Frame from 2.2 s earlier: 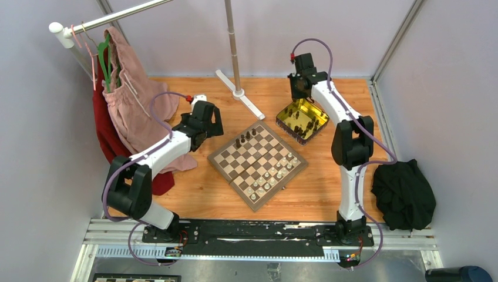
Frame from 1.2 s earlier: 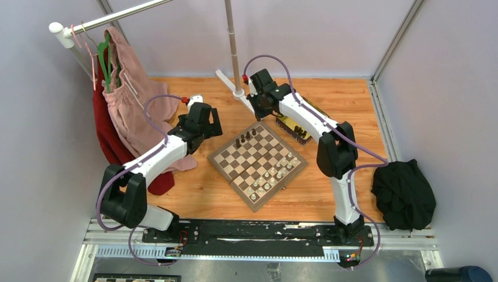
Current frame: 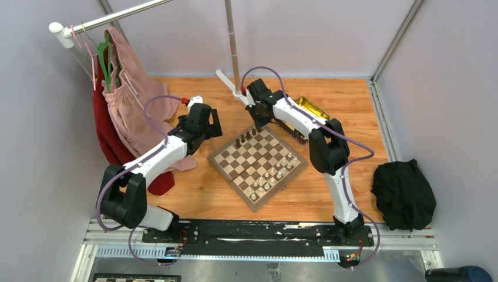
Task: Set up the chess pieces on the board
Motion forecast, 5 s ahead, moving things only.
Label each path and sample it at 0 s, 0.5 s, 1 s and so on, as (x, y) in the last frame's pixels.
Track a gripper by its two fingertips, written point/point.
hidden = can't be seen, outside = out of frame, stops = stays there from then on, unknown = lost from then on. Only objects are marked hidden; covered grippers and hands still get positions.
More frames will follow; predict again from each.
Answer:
robot's right gripper: (258, 127)/(259, 127) (257, 128)/(260, 126) (256, 127)/(260, 125) (258, 115)/(262, 113) (289, 101)/(294, 100) (297, 106)/(302, 105) (297, 110)/(301, 109) stops

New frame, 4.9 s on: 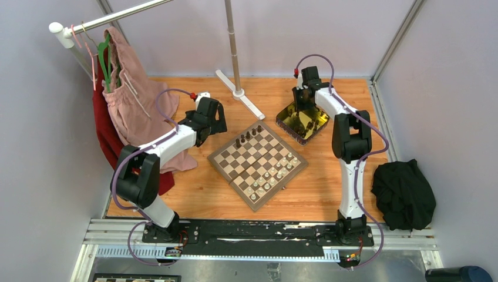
robot's left gripper: (200, 130)/(221, 126) (200, 130)/(221, 126) (200, 130)/(221, 126) (200, 130)/(221, 126) (199, 129)/(220, 125) (196, 130)/(217, 125) (188, 137)/(210, 130) (183, 143)/(204, 134) (175, 147)/(196, 138) (166, 147)/(187, 137) (164, 146)/(185, 135)
robot's right gripper: (296, 111)/(299, 110) (296, 113)/(299, 112) (297, 113)/(298, 112) (298, 112)/(299, 112) (300, 111)/(301, 111) (297, 108)/(298, 108) (267, 117)/(269, 116) (245, 137)/(247, 136) (237, 148)/(238, 147) (232, 145)/(233, 144) (229, 148)/(230, 147)

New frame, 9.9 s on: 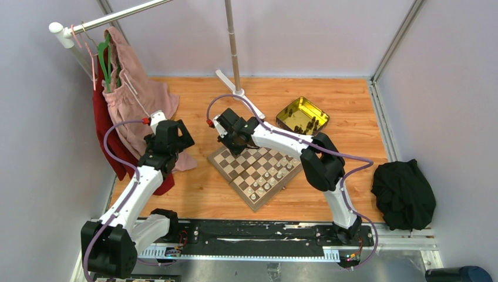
robot's left gripper: (166, 147)/(186, 137) (166, 148)/(186, 138) (166, 149)/(187, 139) (166, 149)/(187, 139) (167, 150)/(187, 140) (167, 150)/(187, 139) (167, 150)/(187, 139) (168, 150)/(188, 140) (170, 148)/(190, 138) (173, 141)/(193, 131) (176, 137)/(196, 127)
robot's right gripper: (233, 154)/(234, 152) (233, 154)/(234, 152) (233, 154)/(234, 152) (233, 155)/(234, 153) (233, 156)/(236, 153) (233, 157)/(236, 153) (232, 153)/(235, 148) (234, 139)/(238, 135) (267, 112)/(272, 110) (288, 108)/(294, 106) (291, 111)/(296, 111)

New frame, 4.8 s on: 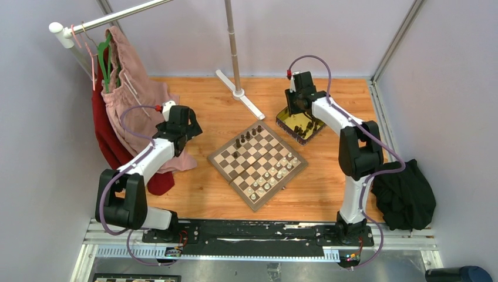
robot's right gripper: (290, 110)/(295, 109) (290, 115)/(294, 114) (290, 111)/(295, 110) (289, 109)/(293, 109) (289, 110)/(292, 110) (289, 110)/(291, 110) (292, 110)/(293, 110) (291, 105)/(292, 104) (261, 131)/(262, 130) (248, 142)/(249, 141) (244, 147)/(245, 146)

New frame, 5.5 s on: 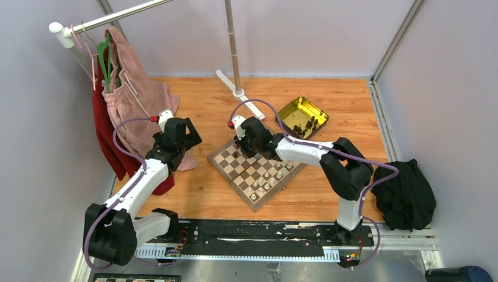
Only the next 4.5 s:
robot's left gripper: (175, 145)/(195, 135) (175, 146)/(195, 136) (176, 146)/(195, 136) (176, 146)/(196, 137) (176, 146)/(196, 137) (177, 146)/(197, 136) (177, 146)/(197, 136) (178, 144)/(198, 134) (183, 136)/(203, 126) (190, 126)/(210, 118)
robot's right gripper: (242, 150)/(243, 149) (241, 149)/(242, 148) (240, 149)/(241, 148) (240, 149)/(241, 148) (240, 150)/(242, 148) (239, 150)/(242, 147) (239, 151)/(243, 146) (240, 150)/(246, 144) (252, 144)/(259, 138) (287, 121)/(295, 118)

